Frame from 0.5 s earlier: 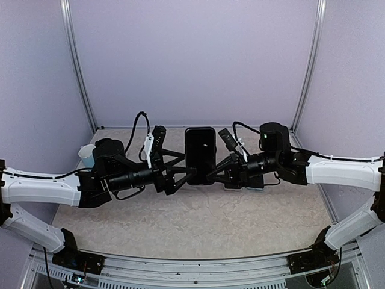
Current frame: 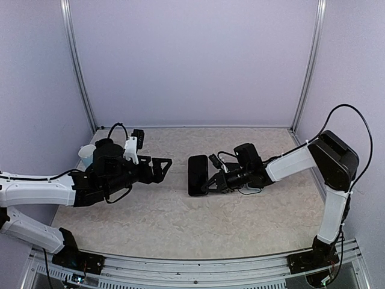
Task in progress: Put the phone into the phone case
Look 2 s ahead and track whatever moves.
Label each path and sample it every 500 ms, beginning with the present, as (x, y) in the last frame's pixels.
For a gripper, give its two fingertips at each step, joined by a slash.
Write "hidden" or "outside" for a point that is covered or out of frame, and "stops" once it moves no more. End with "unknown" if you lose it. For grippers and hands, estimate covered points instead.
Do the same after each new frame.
robot's left gripper: (150, 159)/(170, 161) (170, 188)/(184, 189) (175, 191)/(189, 191) (163, 185)/(178, 186) (114, 160)/(132, 155)
robot's right gripper: (203, 188)/(204, 189) (205, 187)/(206, 188) (206, 183)/(210, 185) (207, 171)/(220, 173) (273, 146)/(291, 149)

